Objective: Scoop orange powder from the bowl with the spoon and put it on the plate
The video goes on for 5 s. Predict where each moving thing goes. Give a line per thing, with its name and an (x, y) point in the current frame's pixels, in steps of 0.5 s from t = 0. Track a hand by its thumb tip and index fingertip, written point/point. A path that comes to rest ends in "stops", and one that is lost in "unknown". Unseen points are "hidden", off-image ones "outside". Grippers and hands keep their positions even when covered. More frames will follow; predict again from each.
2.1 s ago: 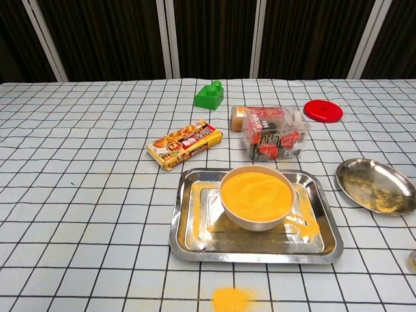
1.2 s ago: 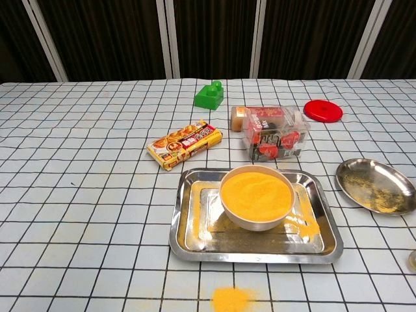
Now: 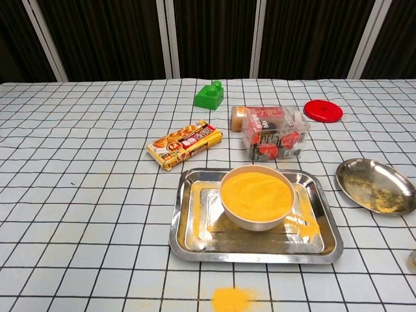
clear plastic spoon: (413, 261) (413, 261) hidden hidden hidden hidden hidden hidden hidden (410, 250) (408, 235)

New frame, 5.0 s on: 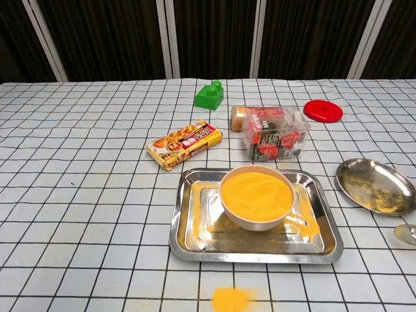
clear plastic spoon: (408, 235) (403, 201) (357, 177) (300, 187) (283, 188) (281, 187) (283, 190) (281, 190) (280, 195) stops
five-fingered robot hand: outside outside (391, 184)/(388, 175) (329, 191)/(326, 183) (310, 191)/(307, 183) (307, 190)/(304, 182) (308, 190)/(305, 183) (306, 181)/(301, 177) (309, 177)/(299, 174) (322, 187)/(302, 175) (335, 195)/(315, 184)

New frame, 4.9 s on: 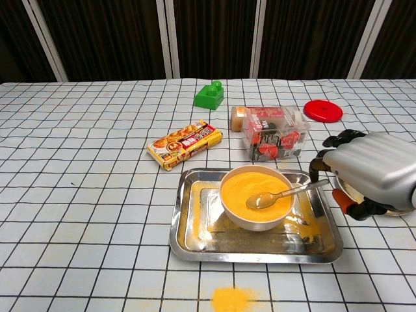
clear plastic spoon: (280, 195) (281, 200) (281, 200) (281, 200) (281, 200) (281, 201) (282, 202) (284, 205) (283, 208) (281, 202) (281, 185)
five-fingered robot hand: (335, 192)/(315, 181) (337, 207)/(317, 196) (333, 200)/(307, 185) (326, 210)/(302, 188) (318, 211)/(300, 196) (316, 209)/(301, 198) (316, 209)/(305, 201) (314, 207)/(309, 206) (314, 201)/(310, 203) (312, 188)/(308, 194) (312, 172)/(307, 176)

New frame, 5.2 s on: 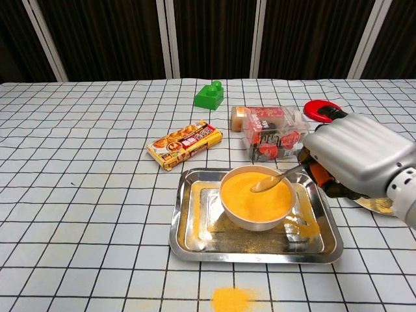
clear plastic spoon: (281, 177) (287, 198) (290, 187) (300, 174) (296, 182) (279, 185) (284, 170) (285, 173) (282, 176) (269, 179) (271, 171)
five-fingered robot hand: (313, 166)/(306, 169) (313, 181)/(307, 183) (313, 166)/(308, 170) (323, 152)/(317, 157) (316, 161)/(311, 165) (299, 165)/(294, 169) (305, 150)/(299, 154) (302, 154)/(296, 158) (296, 157)/(291, 162) (283, 159)/(277, 164) (286, 151)/(281, 155)

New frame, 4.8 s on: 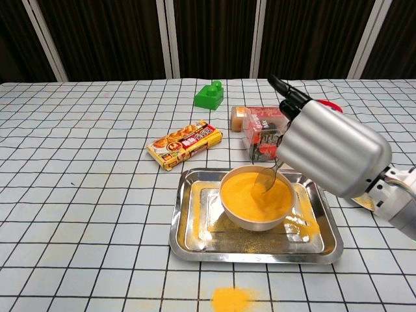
clear plastic spoon: (274, 170) (267, 173) (268, 186) (278, 186) (274, 184) (274, 192) (286, 181) (288, 173) (292, 170) (281, 181) (278, 172)
five-fingered robot hand: (289, 150)/(283, 154) (282, 153)/(276, 157) (285, 167)/(279, 171) (293, 167)/(287, 171) (290, 163)/(284, 168) (290, 174)/(284, 179) (302, 160)/(296, 164) (304, 152)/(299, 157) (308, 149)/(302, 154) (296, 161)/(290, 165) (294, 151)/(288, 155)

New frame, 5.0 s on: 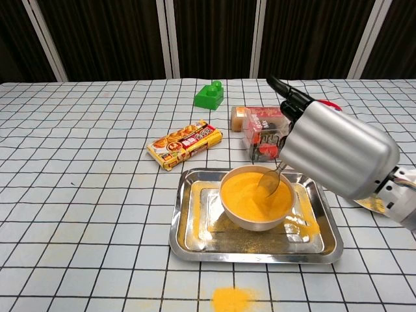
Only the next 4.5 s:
clear plastic spoon: (278, 172) (280, 174) (279, 169) (321, 129) (385, 151) (392, 174) (395, 180) (396, 182) stops
five-fingered robot hand: (294, 151)/(288, 155) (293, 154)/(287, 159) (293, 149)/(287, 153) (349, 105)/(343, 109) outside outside outside outside outside outside

